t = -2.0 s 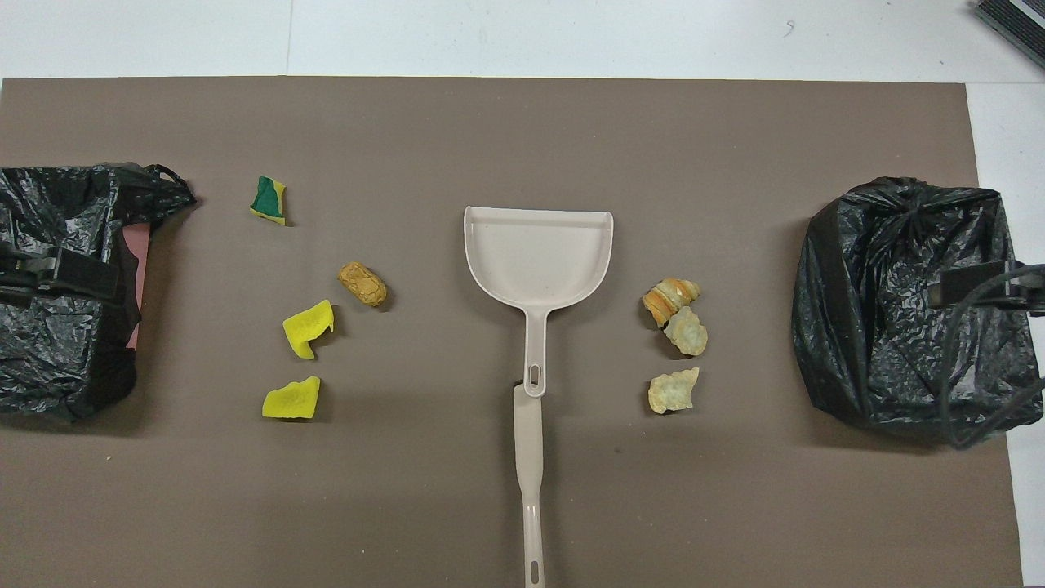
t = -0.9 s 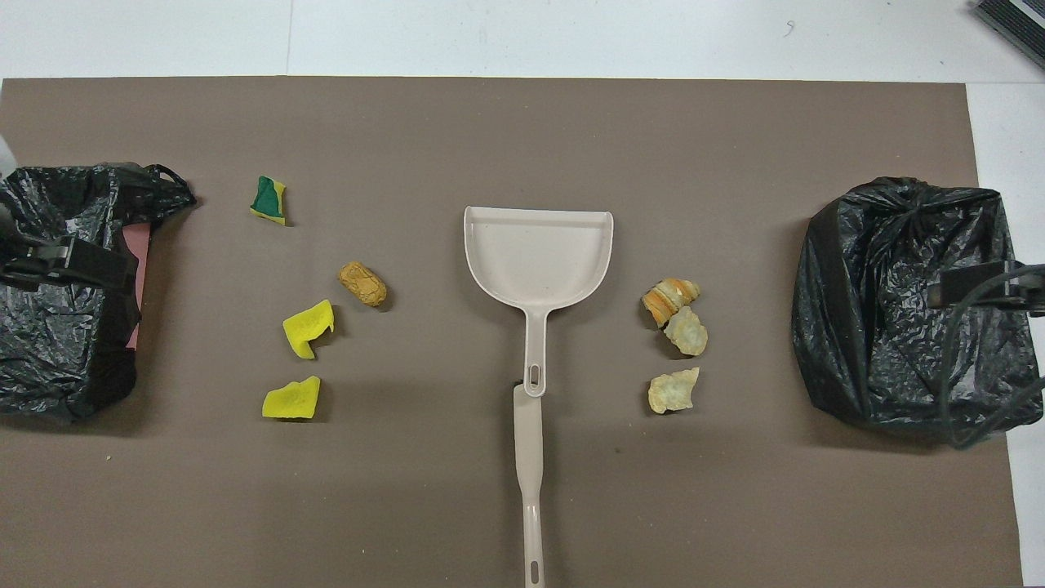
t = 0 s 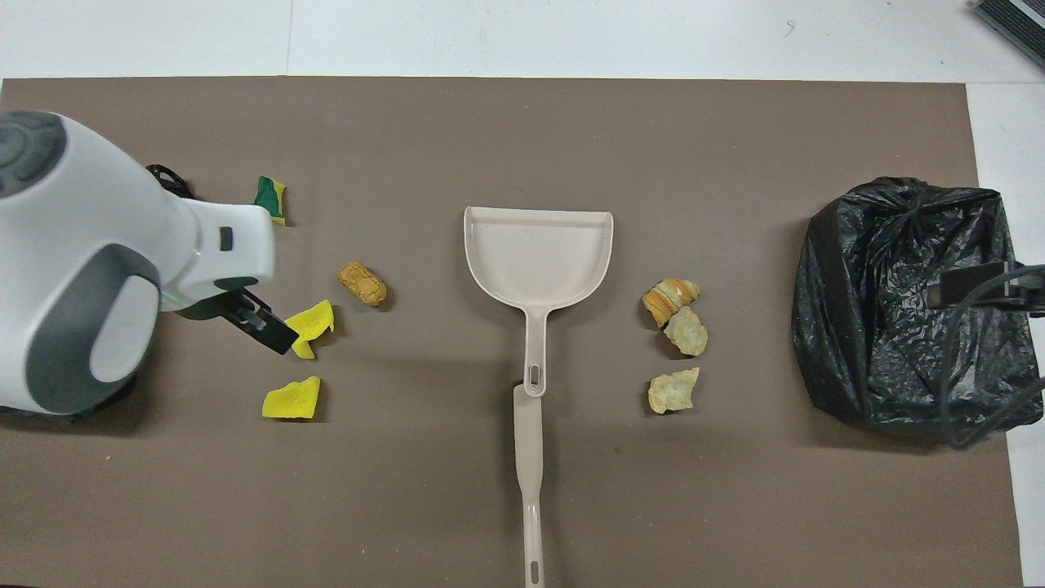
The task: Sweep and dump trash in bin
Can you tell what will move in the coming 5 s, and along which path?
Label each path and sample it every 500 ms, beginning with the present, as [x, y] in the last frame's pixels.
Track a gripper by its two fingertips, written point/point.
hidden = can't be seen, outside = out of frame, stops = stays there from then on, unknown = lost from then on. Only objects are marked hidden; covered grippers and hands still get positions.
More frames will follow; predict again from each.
beige hand brush: [529, 479] [529, 479] [529, 479] [529, 479] [529, 479] [529, 478] [448, 444] [369, 413] [287, 424] [262, 452] [287, 417]
yellow sponge piece: [292, 399] [292, 399] [292, 399] [292, 399] [292, 399] [292, 399] [292, 399] hidden hidden [296, 396] [319, 382]
robot's left gripper: [283, 334]/[228, 291] [419, 404]/[364, 366] [517, 468]/[456, 442] [551, 507]/[489, 492] [553, 521]/[502, 512] [530, 517]/[513, 515] [461, 482]/[443, 484] [354, 440]/[336, 446] [296, 474]/[277, 482] [292, 480]/[275, 488] [319, 433]/[301, 438]
robot's right gripper: [1030, 305]/[935, 298] [1030, 305]/[935, 298] [1030, 305]/[936, 298] [1028, 311]/[934, 303] [1028, 313]/[934, 305] [1029, 314]/[935, 306] [1030, 314]/[935, 306] [998, 322]/[905, 318] [770, 295]/[692, 298] [614, 317]/[547, 314] [573, 356]/[512, 357]

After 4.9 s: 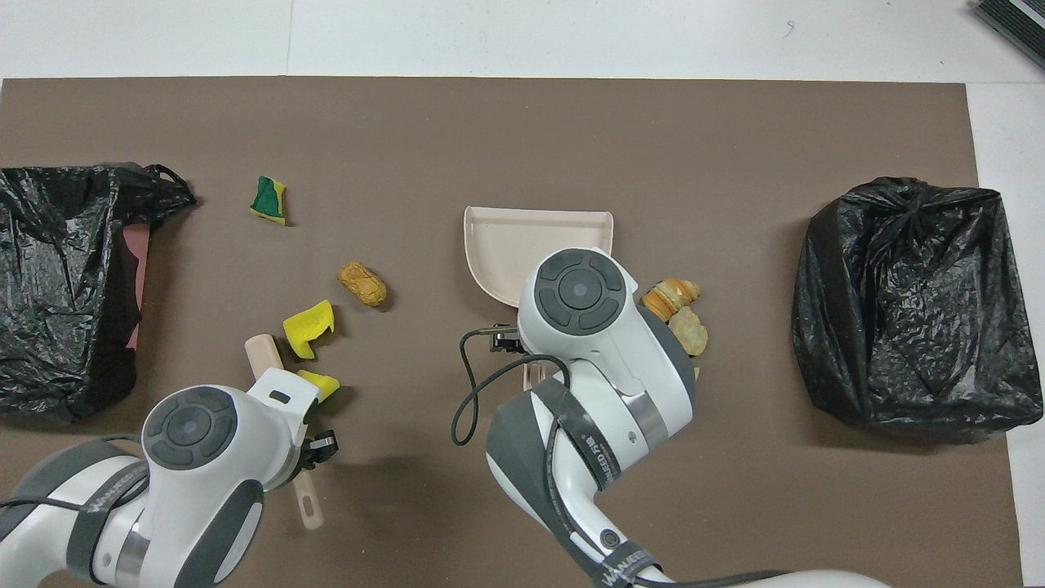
beige dustpan: [537, 269] [537, 270] [534, 273] [501, 265] [511, 292] [495, 313] [484, 343] [483, 349] [496, 333] stops
beige hand brush: [282, 426] [320, 354] [296, 328] [257, 289] [189, 218] [209, 226] [234, 265] [264, 293] [380, 343] [452, 371] [369, 308]
green and yellow sponge piece: [268, 199] [268, 199] [268, 199] [268, 199] [268, 199] [268, 199] [291, 229] [322, 251] [436, 304] [512, 335] [431, 262]
yellow sponge piece: [307, 327] [359, 292] [356, 284] [354, 286] [354, 286] [354, 286] [354, 286] [356, 287] [434, 348] [506, 379] [506, 374]
yellow sponge piece: [313, 387] [356, 345] [338, 330] [335, 324] [335, 323] [335, 323] [335, 323] [335, 323] [400, 358] [466, 387] [443, 379]
brown oval nugget: [364, 284] [389, 268] [395, 265] [395, 265] [395, 265] [395, 265] [395, 265] [395, 265] [445, 268] [460, 273] [460, 273]
robot's left gripper: [316, 441]/[298, 447] [335, 390]/[318, 392] [287, 358]/[269, 356] [229, 310]/[210, 305] [174, 261]/[158, 254] [200, 274]/[185, 266] [227, 314]/[213, 306] [298, 350]/[285, 342] [410, 404]/[398, 394] [408, 399]/[395, 389] [341, 351]/[327, 341]
robot's right gripper: [573, 352]/[511, 353] [568, 366]/[518, 368] [545, 372]/[524, 373] [576, 336]/[559, 349] [618, 317]/[612, 336] [601, 333]/[596, 353] [595, 364]/[591, 385] [606, 361]/[601, 382] stops

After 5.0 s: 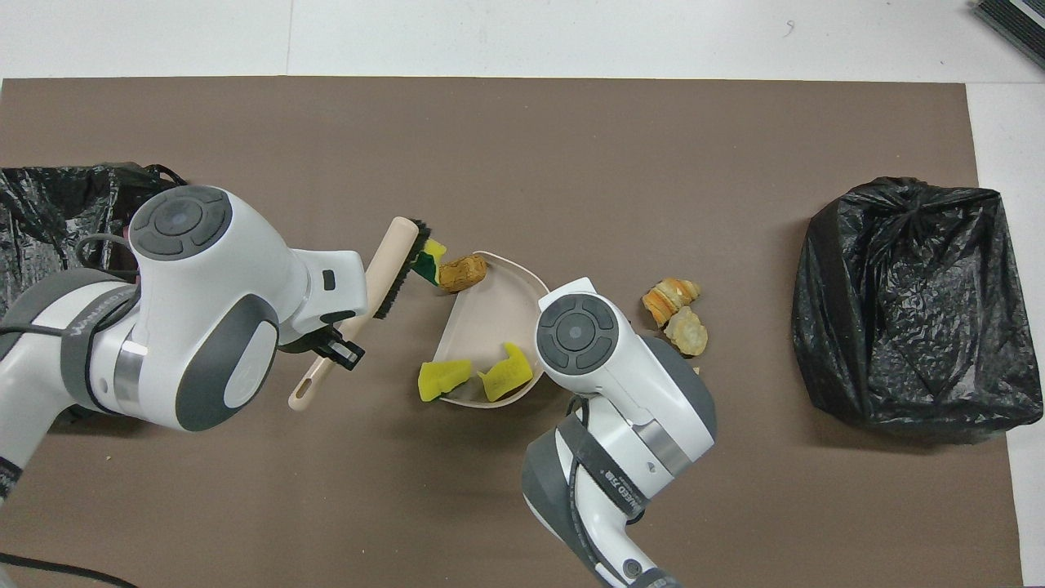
beige dustpan: [500, 333] [500, 333] [500, 333] [500, 333] [500, 333] [508, 323] [574, 276] [724, 238] [900, 245] [989, 273] [1010, 296]
beige hand brush: [366, 305] [339, 269] [364, 287] [436, 350] [443, 364] [359, 319] [338, 344] [401, 419] [436, 465] [453, 476] [457, 478]
green and yellow sponge piece: [428, 260] [396, 225] [416, 241] [472, 271] [493, 278] [502, 266] [568, 213] [717, 170] [896, 178] [976, 208] [972, 236]
yellow sponge piece: [506, 374] [506, 374] [506, 374] [506, 374] [506, 374] [514, 364] [577, 321] [721, 291] [902, 299] [1003, 322] [1030, 332]
yellow sponge piece: [442, 379] [442, 379] [443, 379] [449, 379] [461, 386] [459, 371] [518, 321] [657, 285] [838, 296] [942, 333] [979, 358]
brown oval nugget: [460, 273] [460, 273] [468, 278] [510, 310] [524, 322] [524, 305] [589, 256] [737, 220] [913, 226] [1001, 248] [982, 276]
robot's left gripper: [339, 349]/[325, 339] [324, 312]/[310, 304] [393, 355]/[381, 344] [429, 412]/[416, 402] [402, 391]/[388, 381] [329, 359]/[314, 351] [334, 384]/[316, 381] [408, 461]/[389, 461] [447, 505]/[429, 506] [465, 505]/[427, 508] [451, 439]/[389, 453]
robot's right gripper: [611, 364]/[605, 384] [611, 364]/[605, 384] [612, 365]/[605, 385] [612, 366]/[605, 386] [612, 366]/[605, 386] [616, 363]/[609, 382] [685, 313]/[676, 334] [859, 297]/[849, 320] outside outside outside

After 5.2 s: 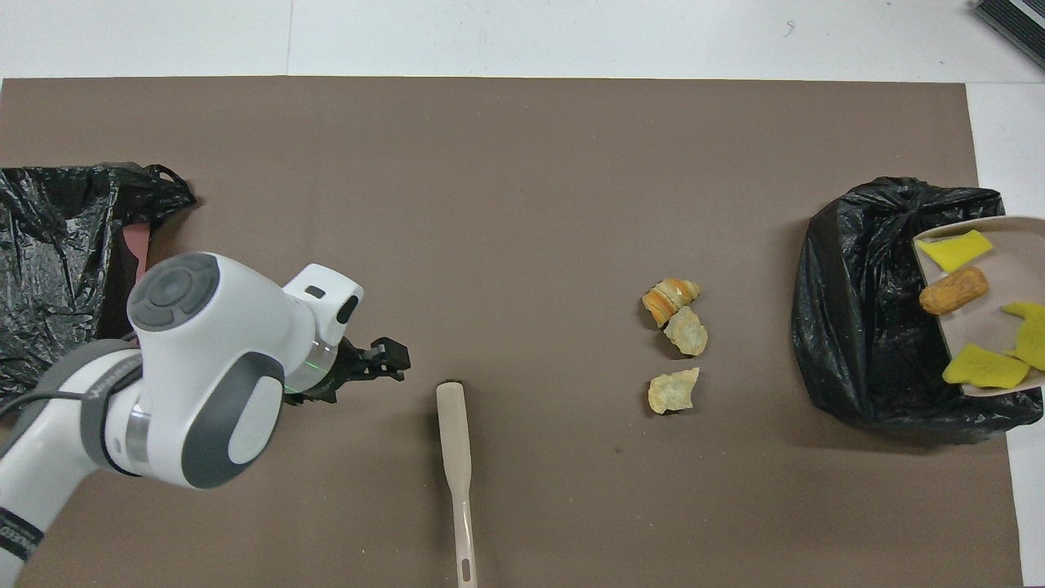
beige dustpan: [1009, 305] [1005, 317] [1014, 309] [1029, 314] [1033, 313] [1025, 316] [1003, 318] [873, 266] [737, 223] [623, 203] [526, 183]
green and yellow sponge piece: [955, 250] [924, 275] [919, 283] [926, 296] [932, 293] stops
yellow sponge piece: [1030, 335] [1019, 335] [1014, 325] [1023, 339] [996, 342] [960, 338] [937, 336] hidden [934, 338] hidden [934, 338]
brown oval nugget: [954, 291] [912, 354] [905, 374] [905, 374] [905, 374] [905, 374] [905, 374] hidden [905, 374] hidden [905, 374]
robot's left gripper: [399, 373]/[338, 393] [315, 287]/[253, 294] [204, 228]/[131, 224] [151, 250]/[69, 246] [126, 277]/[38, 277] [117, 277]/[29, 276] [122, 270]/[34, 268] stops
robot's right gripper: outside outside outside outside outside outside outside outside [854, 313]/[833, 333] [673, 327]/[649, 335] [544, 294]/[521, 296]

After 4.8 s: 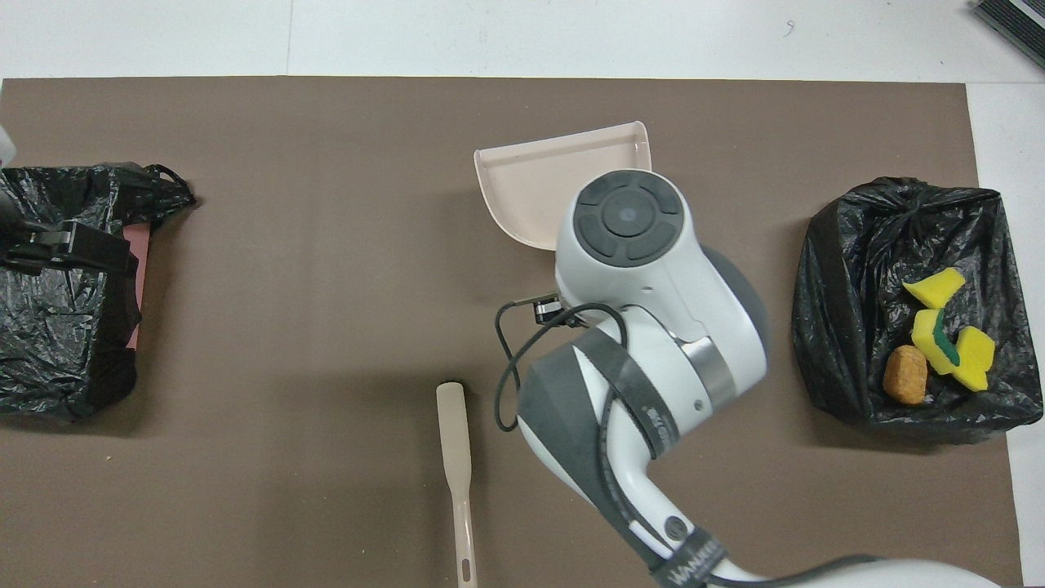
beige dustpan: [568, 196] [483, 179] [448, 203] stops
beige hand brush: [457, 477] [457, 477] [457, 477] [457, 477] [457, 477] [457, 477] [457, 477] [458, 476] [475, 466] [534, 438] [614, 406]
robot's left gripper: [127, 266]/[38, 263] [128, 266]/[40, 264] [130, 267]/[42, 264] [130, 267]/[42, 264] [128, 265]/[40, 262] [268, 267]/[191, 252] [375, 268]/[307, 257] [443, 267]/[381, 264] [474, 262]/[415, 265] [475, 268]/[429, 273] [457, 273]/[438, 275]
robot's right gripper: [602, 314]/[578, 318] [497, 279]/[475, 281] [461, 302]/[441, 303] [478, 302]/[425, 303] [486, 371]/[418, 378] [495, 494]/[429, 507] [501, 515]/[441, 528] [487, 538]/[448, 548] [482, 530]/[465, 534] [511, 512]/[492, 515] [631, 472]/[611, 476]

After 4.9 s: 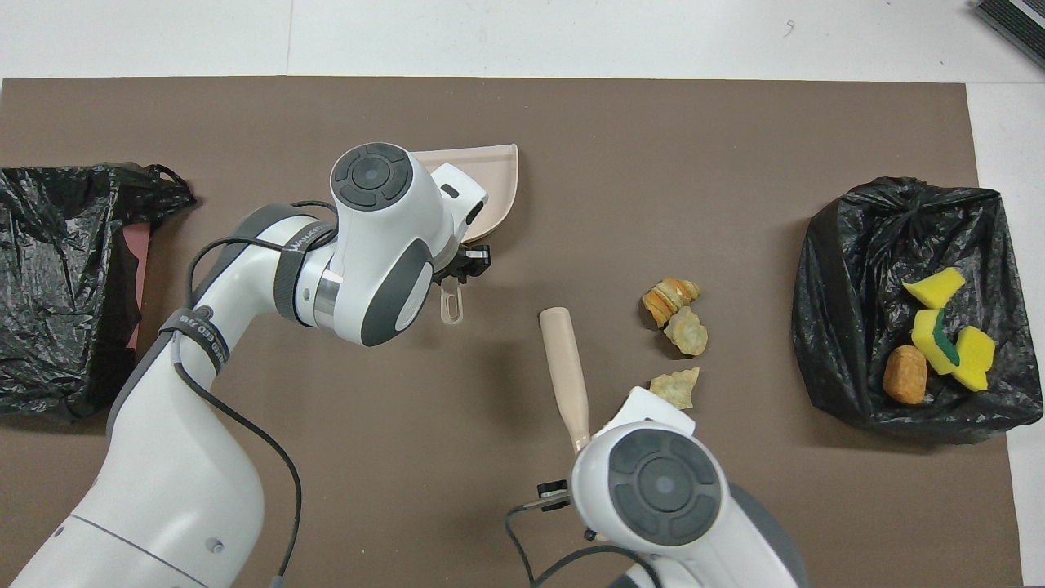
beige dustpan: [446, 204] [434, 187] [422, 196] [411, 229] [432, 287] [455, 324] [463, 332] [467, 334] [473, 352] [482, 370] [493, 381]
beige hand brush: [576, 418] [715, 372] [747, 362] [698, 367] [625, 378] [558, 382] [538, 385] [614, 408] [686, 435] [717, 453] [657, 456]
golden striped pastry piece: [669, 299] [669, 299] [669, 299] [642, 300] [573, 310] [525, 312] [481, 344] [469, 354] [473, 373] [482, 391] [497, 402]
pale bread chunk: [686, 332] [686, 332] [686, 332] [662, 330] [593, 338] [530, 338] [492, 320] [488, 316] [492, 332] [500, 348] [513, 359]
pale bread chunk: [673, 390] [673, 390] [673, 390] [667, 388] hidden [681, 403] hidden hidden hidden [665, 407] [620, 409]
robot's left gripper: [461, 274]/[442, 276] [430, 261]/[410, 259] [362, 264]/[346, 252] [322, 264]/[316, 245] [337, 308]/[335, 288] [366, 338]/[366, 318] [374, 342]/[374, 322] [377, 343]/[377, 323] [351, 355]/[353, 335] [392, 389]/[391, 368] [405, 402]/[402, 381]
robot's right gripper: [595, 484]/[576, 488] [751, 429]/[731, 432] [784, 417]/[765, 420] [720, 422]/[703, 425] [637, 438]/[621, 440] [568, 453]/[552, 454] [533, 452]/[515, 453] [632, 483]/[612, 484] [719, 518]/[700, 517] [745, 528]/[726, 528] [671, 524]/[654, 525]

